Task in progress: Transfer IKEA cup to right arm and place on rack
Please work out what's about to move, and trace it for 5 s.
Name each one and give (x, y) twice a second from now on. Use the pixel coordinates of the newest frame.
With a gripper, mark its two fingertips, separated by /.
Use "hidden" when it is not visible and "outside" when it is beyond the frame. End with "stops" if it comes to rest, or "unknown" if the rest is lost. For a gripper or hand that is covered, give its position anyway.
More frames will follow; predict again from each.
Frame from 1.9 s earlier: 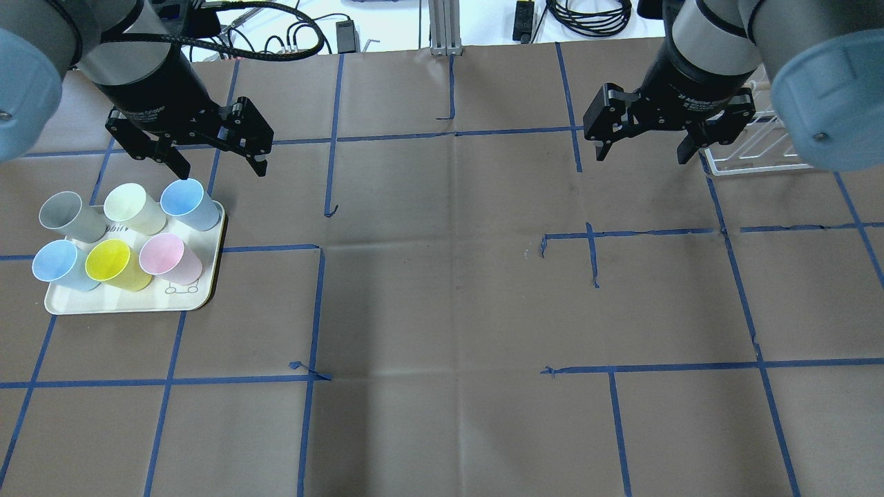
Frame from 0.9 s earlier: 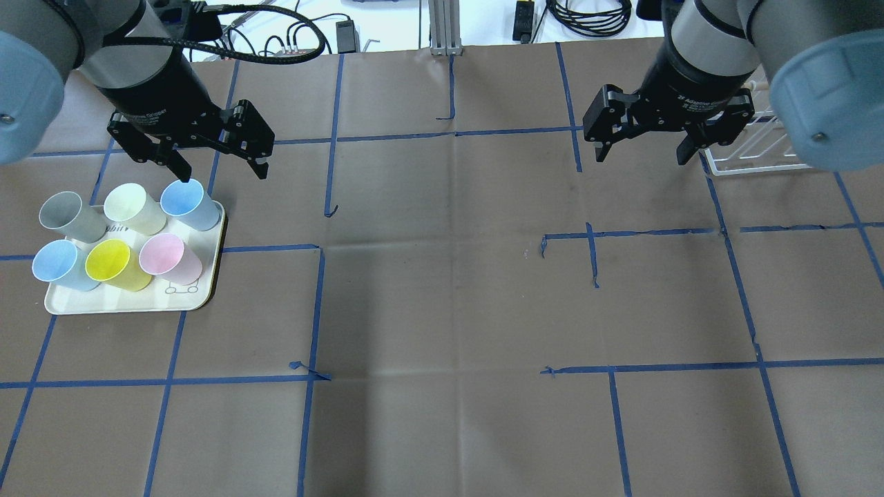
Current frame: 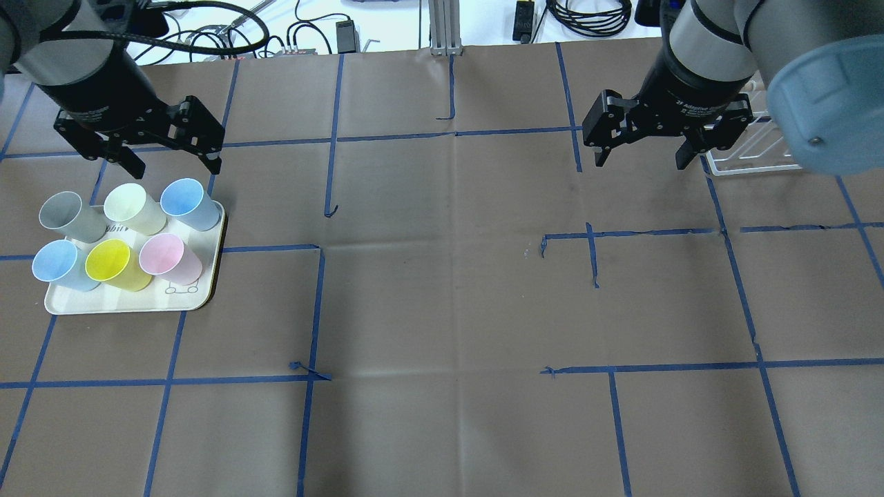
robot's left gripper: (146, 174)/(216, 169) (86, 169)/(153, 168) (84, 153)/(146, 153) (105, 158)/(163, 157) (129, 160)/(183, 157) (155, 169)/(206, 164) (176, 179)/(224, 175) (190, 200)/(236, 197) (190, 205)/(236, 204) (192, 203)/(228, 203) (207, 202)/(212, 202)

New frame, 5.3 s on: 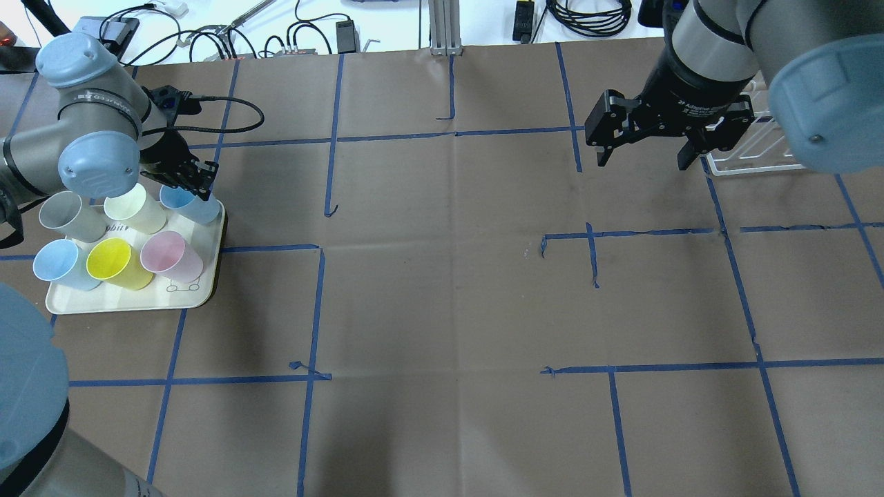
light blue cup: (191, 200) (168, 173) (144, 144) (185, 123) (228, 97) (269, 59) (308, 34) (347, 30) (387, 35) (418, 56) (449, 77)
robot's left gripper: (204, 195)/(206, 195) (182, 167)/(184, 167) (160, 134)/(162, 134) (200, 113)/(201, 113) (239, 91)/(241, 91) (280, 60)/(281, 61) (314, 36)/(315, 36) (350, 45)/(351, 46) (390, 49)/(390, 50) (414, 78)/(414, 80) (449, 109)/(450, 111)
robot's right gripper: (602, 162)/(675, 166) (602, 161)/(675, 166) (602, 161)/(675, 166) (602, 161)/(675, 165) (603, 161)/(676, 165) (602, 162)/(676, 166) (602, 160)/(676, 164) (603, 159)/(676, 164) (615, 138)/(684, 140) (614, 104)/(677, 106) (574, 80)/(631, 85)

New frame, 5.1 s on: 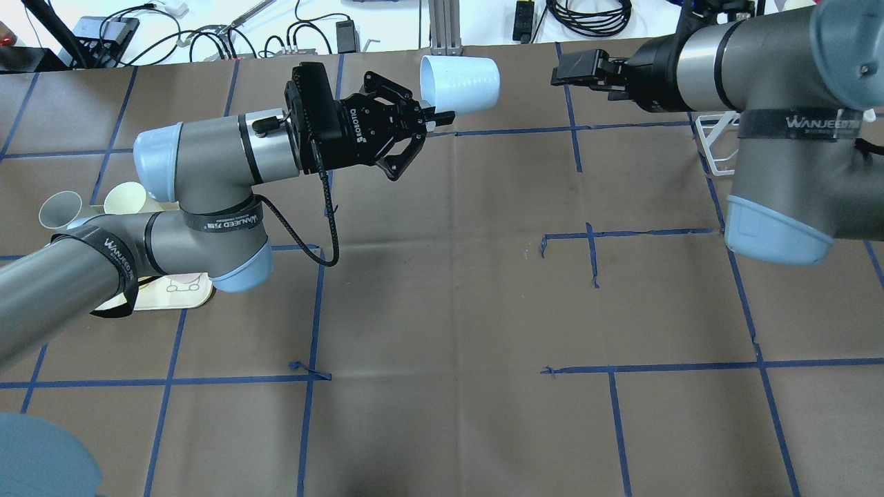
light blue cup: (459, 83) (453, 82) (444, 83) stops
robot's right gripper: (555, 77)/(608, 92) (537, 65)/(570, 110) (538, 69)/(550, 128) (542, 63)/(545, 125) (528, 64)/(532, 126) (505, 69)/(513, 130) (506, 52)/(510, 116) (497, 47)/(495, 111) (473, 51)/(472, 112) (471, 53)/(470, 113) (464, 50)/(464, 110)

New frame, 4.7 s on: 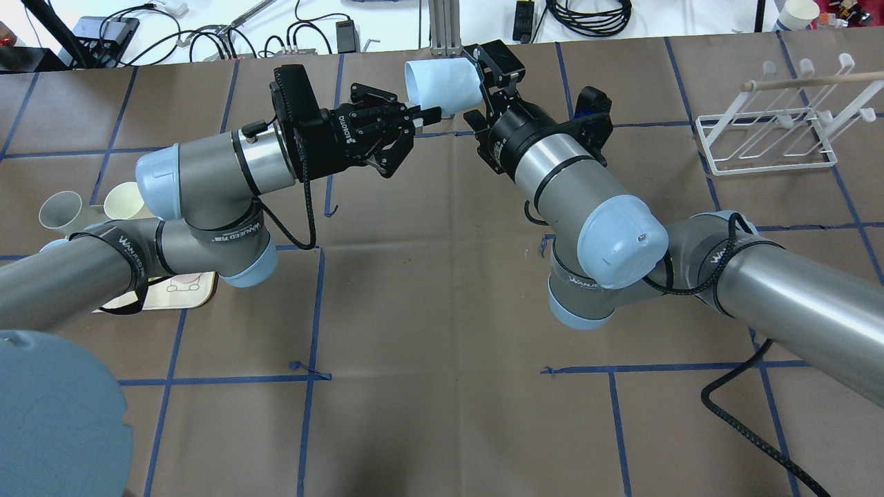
light blue cup: (443, 86) (443, 84) (443, 84) (443, 84) (441, 84) (438, 83) (437, 83) (438, 85) (449, 85) (468, 82) (522, 68)
robot's left gripper: (440, 110)/(441, 112) (440, 109)/(441, 110) (440, 109)/(441, 110) (440, 109)/(441, 110) (440, 107)/(441, 110) (439, 104)/(442, 110) (436, 97)/(445, 116) (418, 80)/(443, 129) (388, 70)/(415, 117) (340, 62)/(367, 94) (310, 60)/(343, 70)
robot's right gripper: (470, 51)/(469, 111) (461, 45)/(461, 106) (458, 40)/(458, 102) (455, 43)/(456, 102) (452, 46)/(453, 101) (449, 50)/(450, 96) (449, 51)/(450, 94) (449, 51)/(450, 94) (449, 52)/(450, 94) (472, 47)/(480, 87) (520, 32)/(541, 60)

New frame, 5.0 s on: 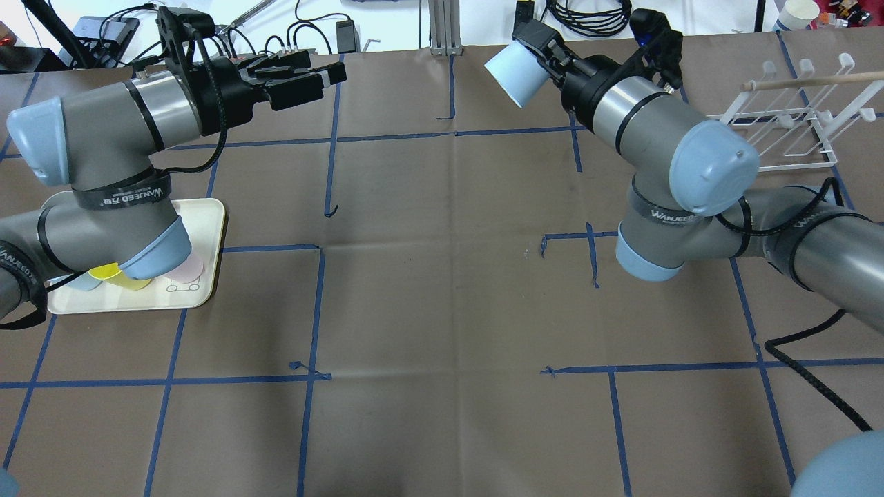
light blue cup: (522, 68) (608, 64) (736, 45) (805, 26) (811, 27) (805, 22) (794, 27) (781, 35) (777, 50) (765, 72) (760, 84)
robot's left gripper: (310, 60)/(343, 70) (261, 95)/(304, 91) (215, 130)/(265, 120) (195, 150)/(251, 131) (186, 151)/(250, 132) (181, 151)/(250, 137) (199, 159)/(267, 149) (190, 157)/(260, 148) stops
robot's right gripper: (520, 32)/(541, 60) (589, 38)/(623, 46) (714, 22)/(757, 22) outside (788, 0)/outside outside (775, 2)/outside (766, 16)/(806, 13) (761, 27)/(800, 24) (762, 31)/(800, 29) (756, 34)/(809, 32)

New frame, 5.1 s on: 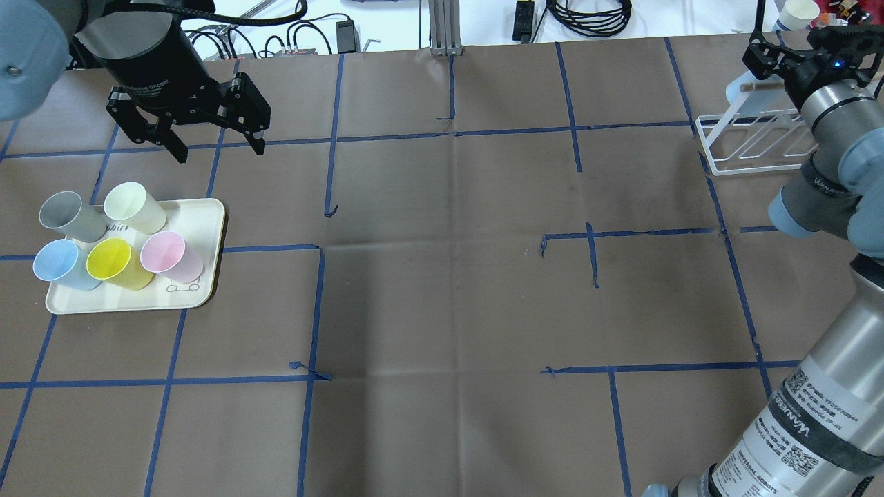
robot's left gripper: (189, 158)/(259, 150) (188, 158)/(258, 150) (185, 156)/(255, 151) (155, 152)/(223, 149) (97, 159)/(162, 159) (88, 188)/(149, 186) (114, 206)/(171, 201) (146, 224)/(197, 218) (167, 241)/(215, 236) (171, 246)/(218, 241) (179, 243)/(210, 241)
robot's right gripper: (756, 34)/(809, 33) (767, 16)/(822, 16) outside outside outside (685, 54)/(745, 46) (614, 56)/(676, 44) (540, 12)/outside (496, 9)/(553, 16) (474, 8)/(525, 27) (473, 4)/(512, 40)

